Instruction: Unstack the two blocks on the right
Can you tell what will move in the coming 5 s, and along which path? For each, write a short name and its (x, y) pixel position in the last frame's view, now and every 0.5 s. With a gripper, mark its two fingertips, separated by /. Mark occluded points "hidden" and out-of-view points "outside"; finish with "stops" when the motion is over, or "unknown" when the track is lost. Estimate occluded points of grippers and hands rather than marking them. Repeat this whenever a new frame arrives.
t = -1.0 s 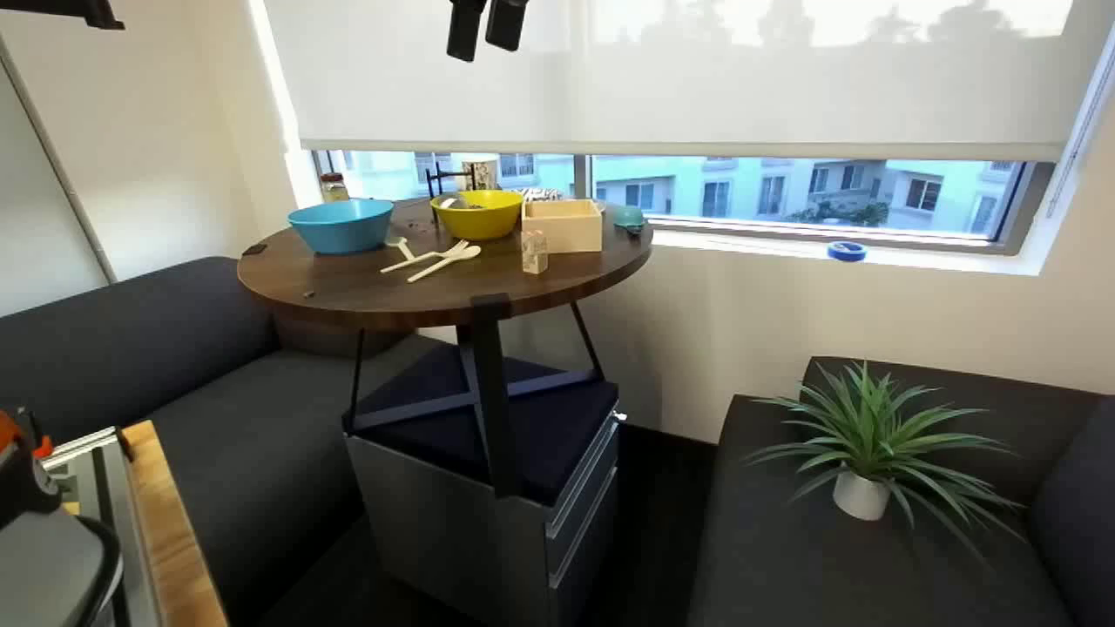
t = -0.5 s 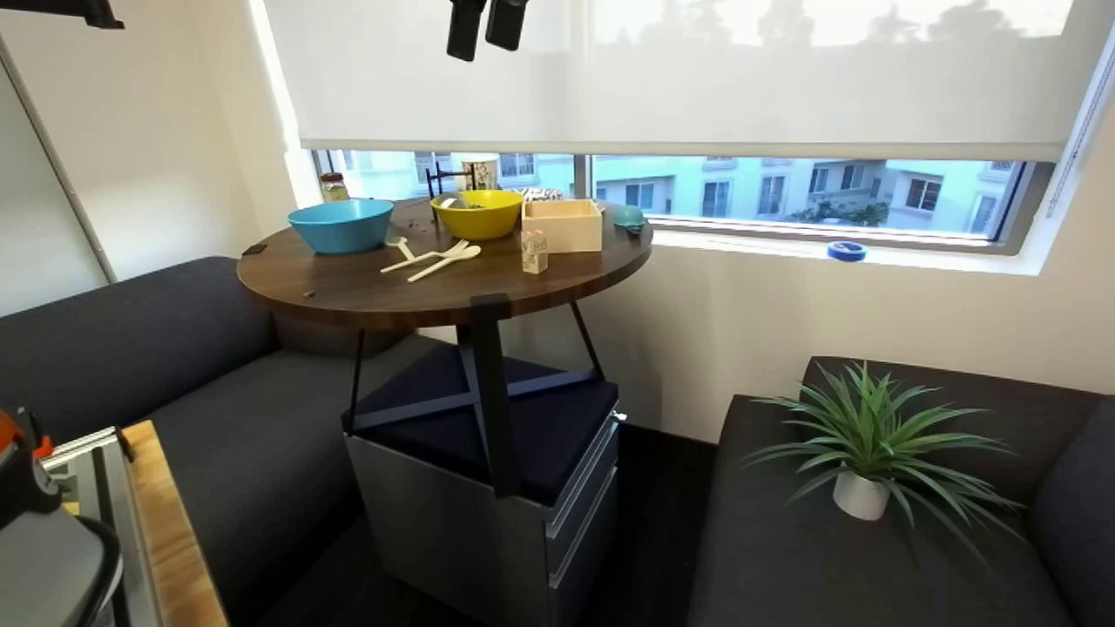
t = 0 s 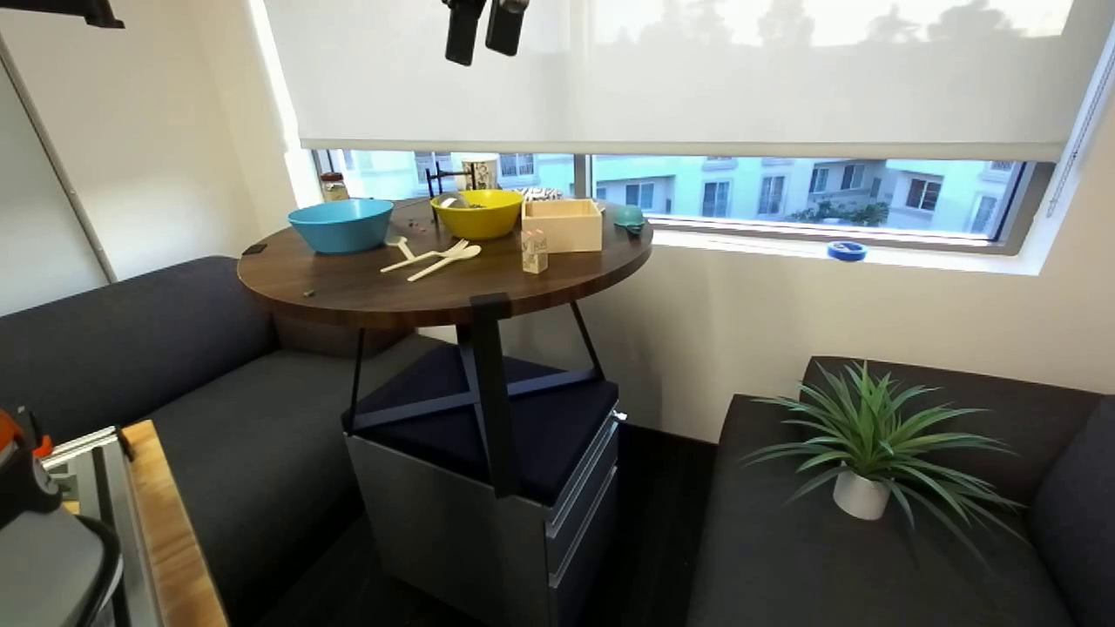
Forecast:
small wooden block: (533, 242) (533, 242) (533, 242) (533, 242) (533, 242) (533, 242) (533, 242) (533, 242) (533, 242) (531, 239) (519, 225)
gripper: (500, 52)/(460, 64) (505, 123)/(464, 127) (532, 189)/(497, 184) (544, 225)/(509, 216) (546, 225)/(510, 216) (554, 222)/(519, 213) (567, 224)/(533, 212) (557, 231)/(523, 216) (551, 237)/(519, 223) (543, 243)/(529, 237) (531, 227)/(518, 222)

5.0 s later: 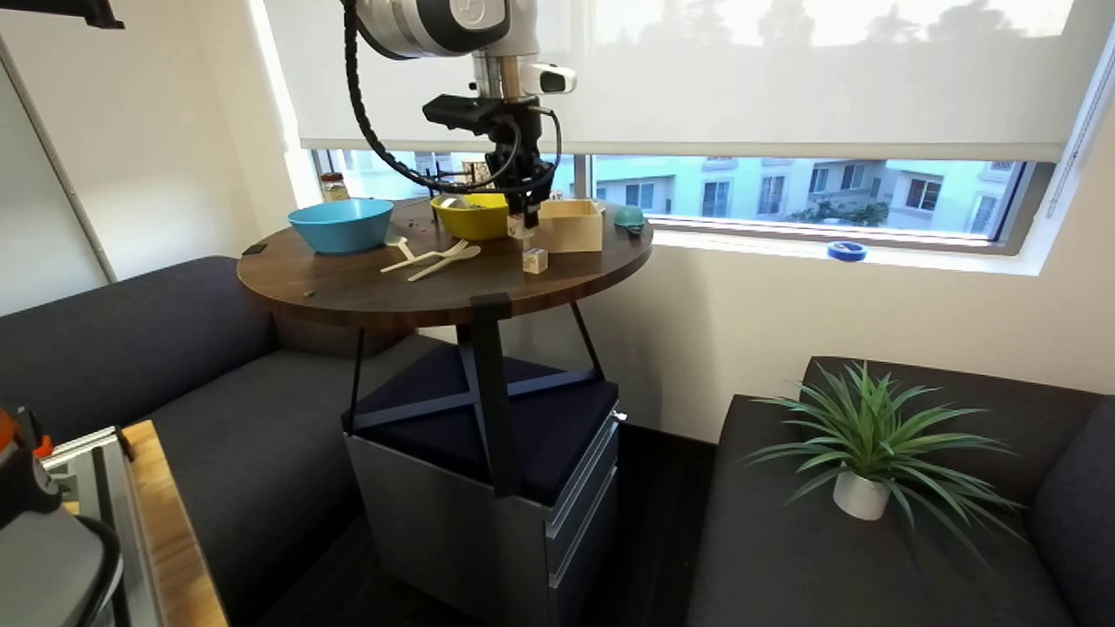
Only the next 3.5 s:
small wooden block: (519, 225) (489, 227) (507, 239) stops
gripper: (531, 227)/(518, 222) (498, 228)/(486, 224) (515, 240)/(506, 235) (509, 245)/(502, 239) (502, 224)/(484, 212) (508, 164)/(475, 158) (502, 123)/(463, 116) (484, 112)/(444, 104)

